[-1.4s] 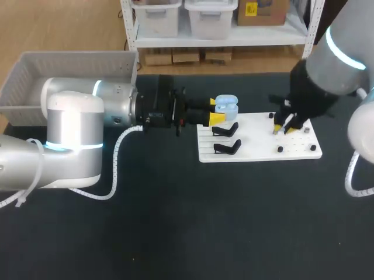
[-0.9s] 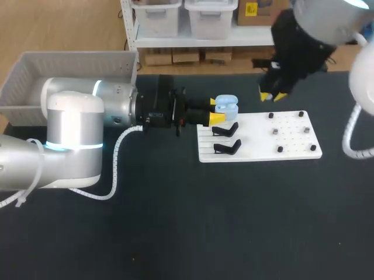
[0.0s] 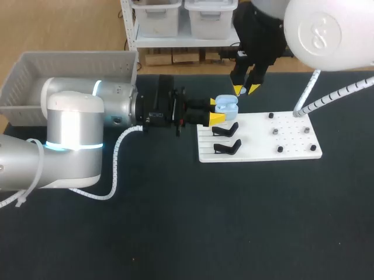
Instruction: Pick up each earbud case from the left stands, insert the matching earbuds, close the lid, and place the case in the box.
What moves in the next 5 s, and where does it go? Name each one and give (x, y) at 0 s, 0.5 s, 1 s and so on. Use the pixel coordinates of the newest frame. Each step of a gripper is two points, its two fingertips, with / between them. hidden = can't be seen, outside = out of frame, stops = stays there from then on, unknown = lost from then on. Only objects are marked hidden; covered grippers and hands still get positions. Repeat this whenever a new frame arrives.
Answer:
light blue earbud: (243, 91) (234, 98) (229, 101) (226, 103) (225, 103) (224, 105) (223, 107) (223, 107) hidden hidden hidden
robot's left gripper: (225, 108)/(225, 115) (225, 108)/(225, 115) (225, 108)/(225, 115) (225, 108)/(225, 115) (225, 108)/(225, 116) (225, 108)/(225, 116) (225, 108)/(225, 115) (225, 108)/(225, 115) (225, 108)/(225, 115) (225, 108)/(225, 115) (211, 95)/(211, 102)
robot's right gripper: (239, 93)/(246, 92) (230, 99)/(237, 98) (225, 102)/(232, 101) (221, 104)/(228, 103) (221, 105)/(227, 103) (220, 105)/(226, 104) (211, 102)/(230, 98) (220, 81)/(258, 80) (228, 92)/(265, 93) (227, 99)/(265, 98) (226, 75)/(266, 72)

